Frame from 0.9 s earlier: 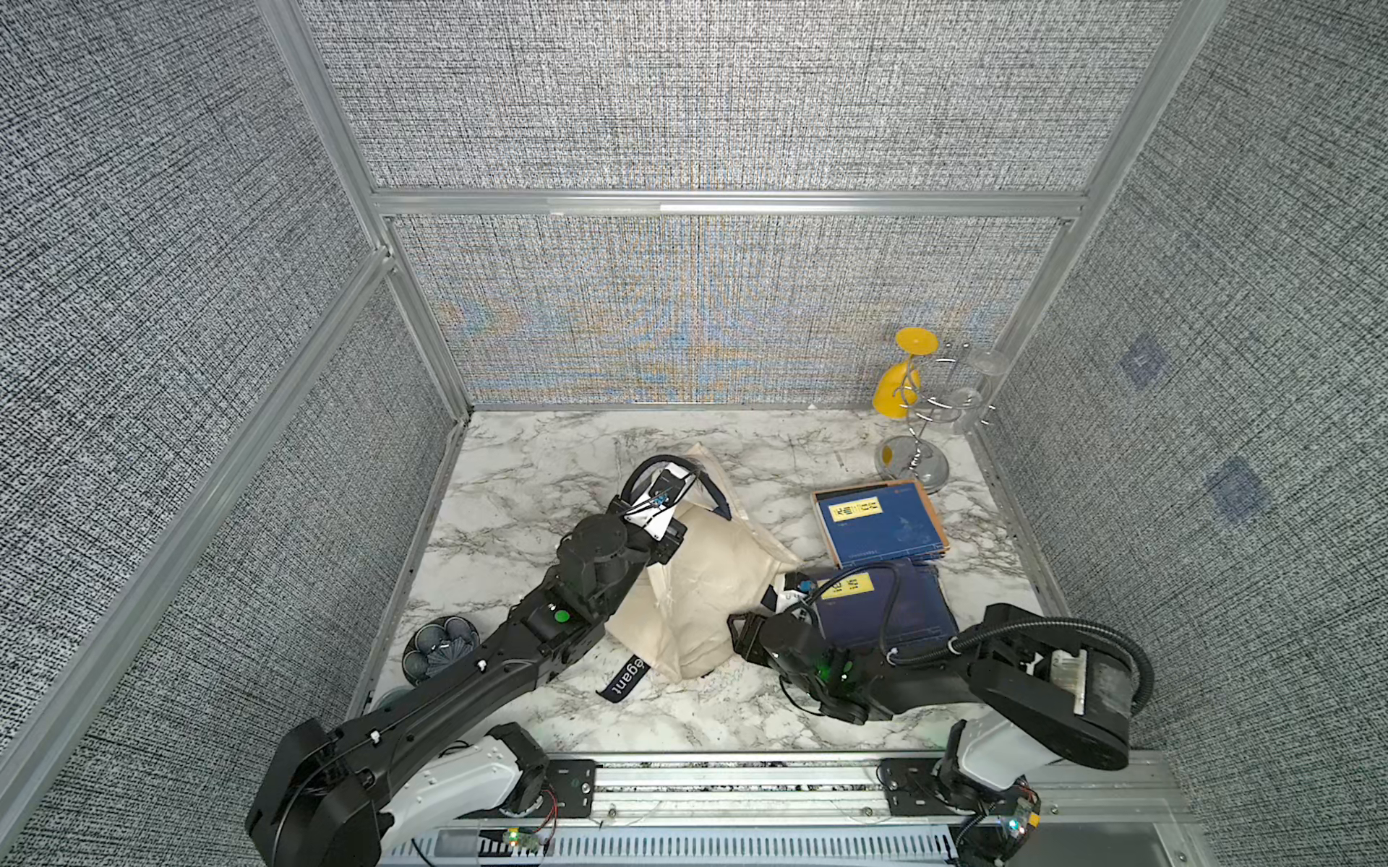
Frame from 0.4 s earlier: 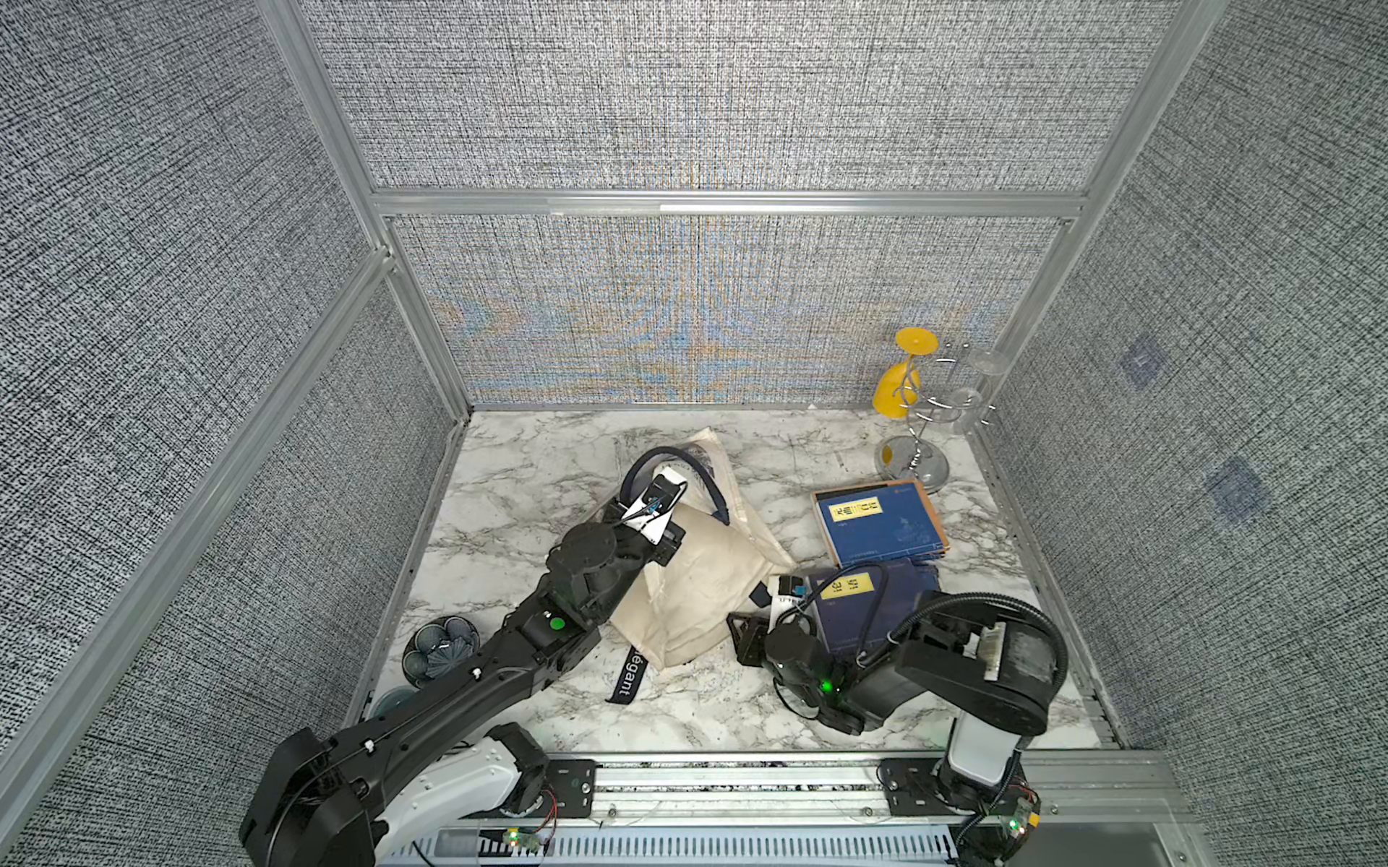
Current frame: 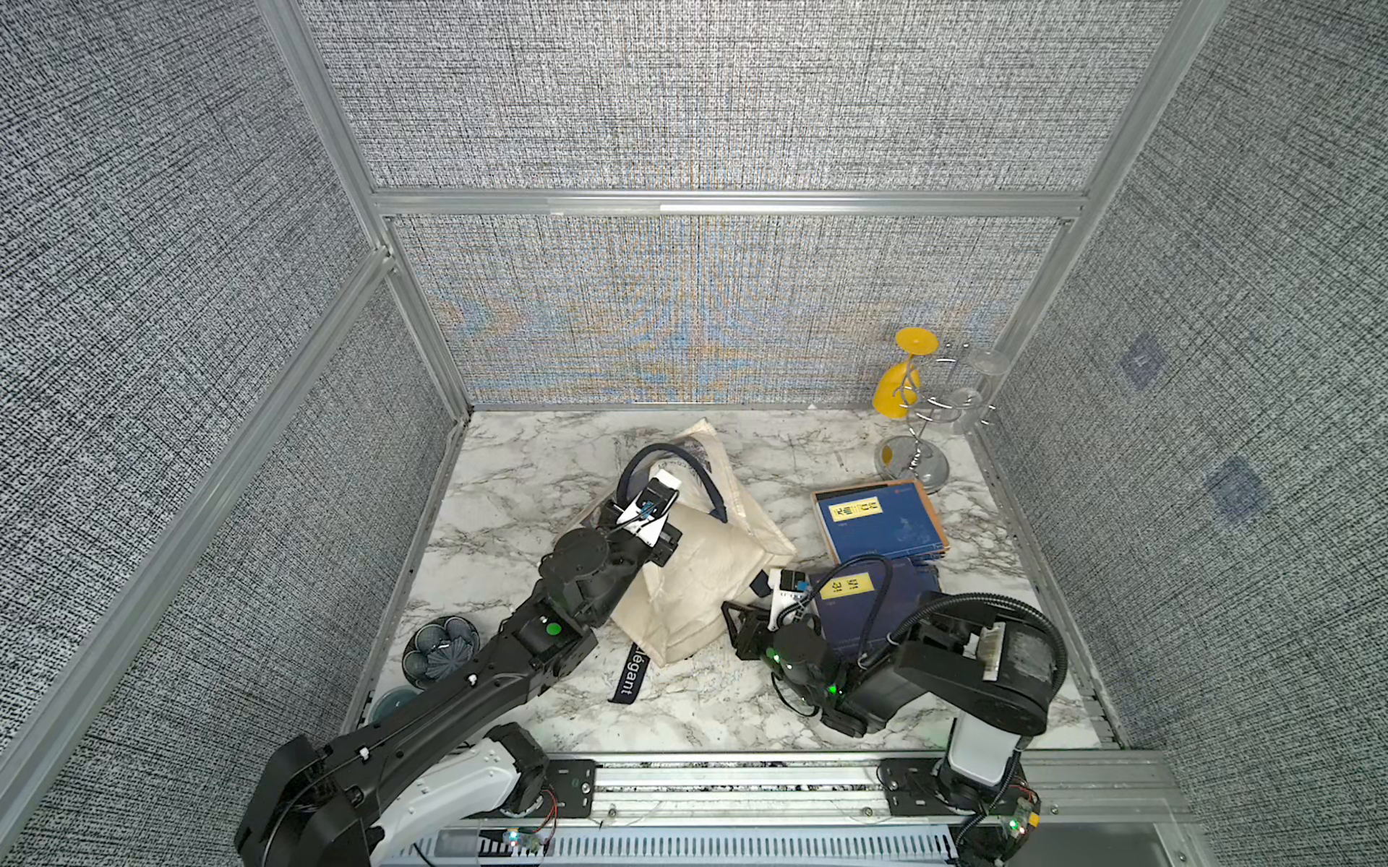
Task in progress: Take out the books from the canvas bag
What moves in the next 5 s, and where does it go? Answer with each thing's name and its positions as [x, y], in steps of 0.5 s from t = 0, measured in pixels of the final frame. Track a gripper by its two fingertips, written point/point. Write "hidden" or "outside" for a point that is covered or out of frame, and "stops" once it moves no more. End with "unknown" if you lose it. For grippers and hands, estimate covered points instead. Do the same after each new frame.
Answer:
cream canvas bag with navy handles: [694, 557] [692, 548] [686, 539] [682, 532] [681, 527] [679, 521] [684, 520] [691, 520] [692, 506] [694, 490] [710, 499]
robot's left gripper: [673, 479]/[675, 481] [656, 460]/[658, 461] [645, 450]/[647, 451] [636, 442]/[639, 442] [642, 448]/[644, 449] [634, 434]/[636, 435] [636, 441]/[638, 442] [639, 450]/[641, 451] [572, 430]/[645, 447] [527, 432]/[608, 436] [522, 433]/[603, 436]
robot's right gripper: [724, 605]/[735, 606] [729, 605]/[751, 608] [723, 611]/[747, 612] [716, 597]/[741, 598] [701, 583]/[723, 583] [708, 587]/[727, 588] [710, 579]/[715, 578] [722, 576]/[722, 576] [727, 545]/[727, 545] [723, 507]/[723, 507] [723, 499]/[723, 499]

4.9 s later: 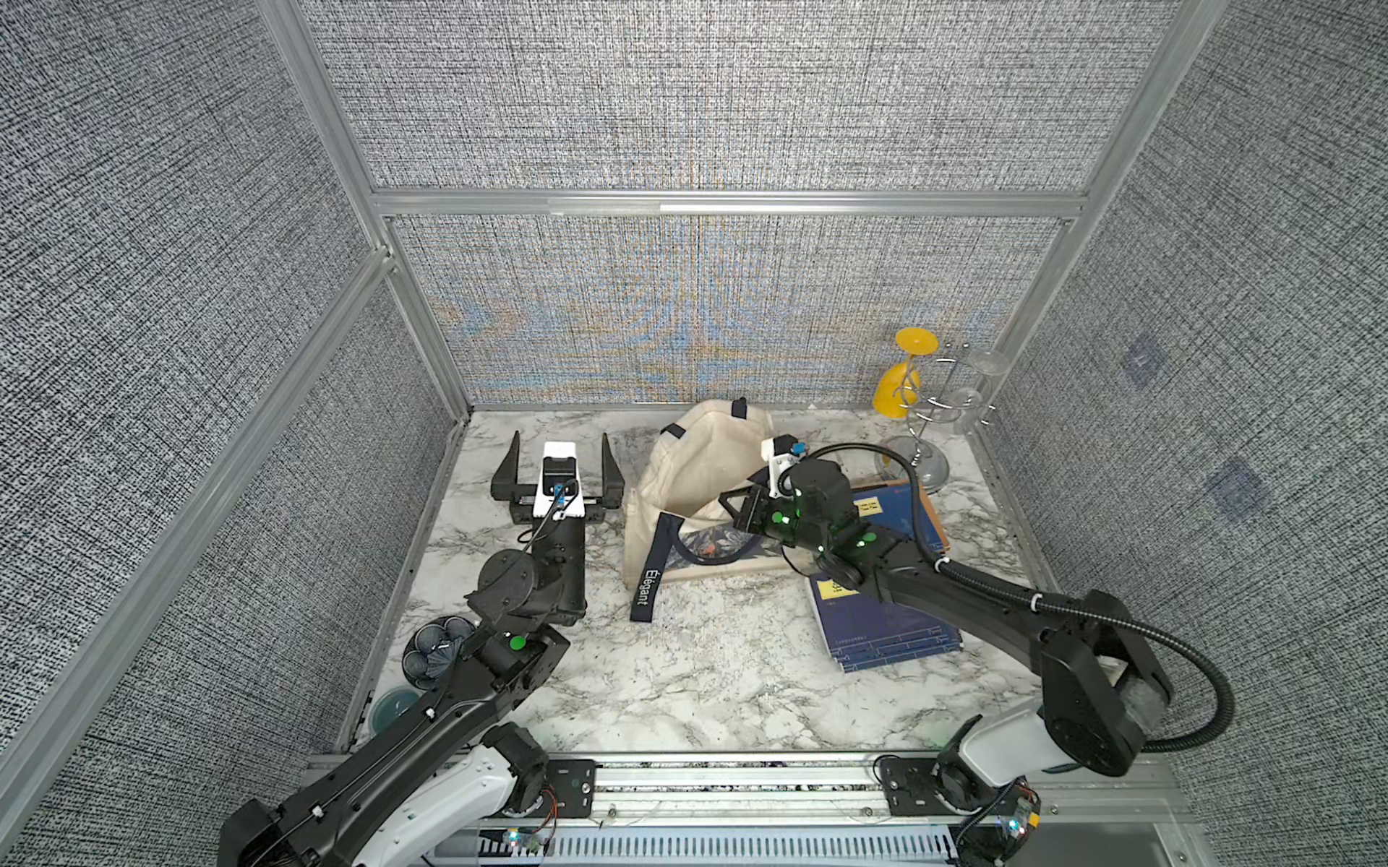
robot's left gripper: [520, 433]/[601, 436] [526, 433]/[605, 436] [533, 433]/[611, 438] [541, 432]/[617, 439] [544, 433]/[617, 434] [538, 447]/[603, 444] [488, 501]/[547, 490] [479, 528]/[536, 516] [498, 524]/[554, 517] stops
robot's right gripper: [721, 497]/[721, 497] [720, 495]/[722, 495] [722, 494]/[745, 500] [729, 492]/[773, 493] [780, 484]/[836, 470] [857, 502]/[922, 496] [899, 532]/[958, 538] [880, 520]/[935, 523] stops

